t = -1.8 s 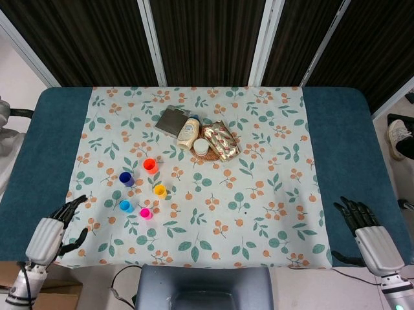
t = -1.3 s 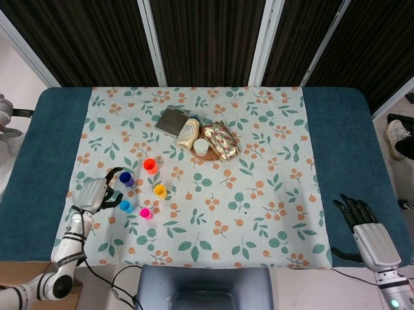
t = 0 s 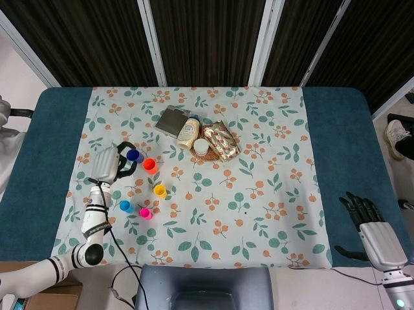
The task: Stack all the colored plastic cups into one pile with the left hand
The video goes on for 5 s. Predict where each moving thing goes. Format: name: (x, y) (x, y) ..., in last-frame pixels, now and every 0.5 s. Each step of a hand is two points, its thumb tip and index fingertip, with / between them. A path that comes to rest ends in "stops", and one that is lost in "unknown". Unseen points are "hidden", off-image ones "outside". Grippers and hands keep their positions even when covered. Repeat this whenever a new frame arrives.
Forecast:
dark blue plastic cup: (135, 156) (147, 161) (149, 165) stops
yellow plastic cup: (160, 191) (160, 191) (160, 191) (160, 191) (160, 191) (160, 186) (151, 162) (149, 161) (150, 165) stops
left robot hand: (135, 162)/(135, 149) (147, 167)/(149, 153) (155, 180)/(156, 159) (163, 195)/(165, 169) (163, 198)/(166, 183) (161, 192)/(163, 180) (153, 169)/(153, 156) (151, 171)/(150, 149) (150, 179)/(149, 148) (126, 218)/(127, 187) (127, 216)/(131, 200)

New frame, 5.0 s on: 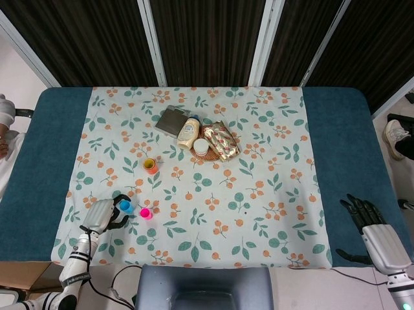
light blue plastic cup: (126, 207) (129, 196) (145, 161) (149, 162) stops
pink plastic cup: (146, 214) (146, 214) (146, 214) (146, 214) (146, 214) (146, 214) (146, 214) (146, 213) (147, 198) (150, 165) (149, 162)
left robot hand: (127, 216)/(131, 200) (131, 202)/(132, 190) (146, 167)/(148, 154) (150, 168)/(151, 153) (149, 172)/(148, 143) (150, 198)/(151, 164) (148, 218)/(152, 194) (148, 220)/(151, 206) (149, 203)/(151, 193) (153, 170)/(154, 160) (152, 166)/(152, 156)

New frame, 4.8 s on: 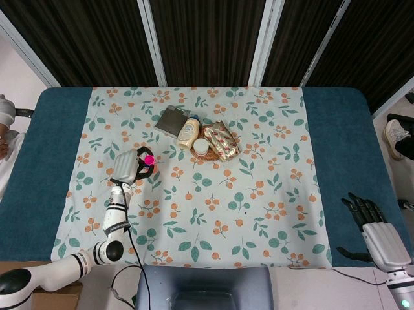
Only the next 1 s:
left robot hand: (153, 165)/(153, 155) (150, 167)/(151, 157) (151, 172)/(148, 141)

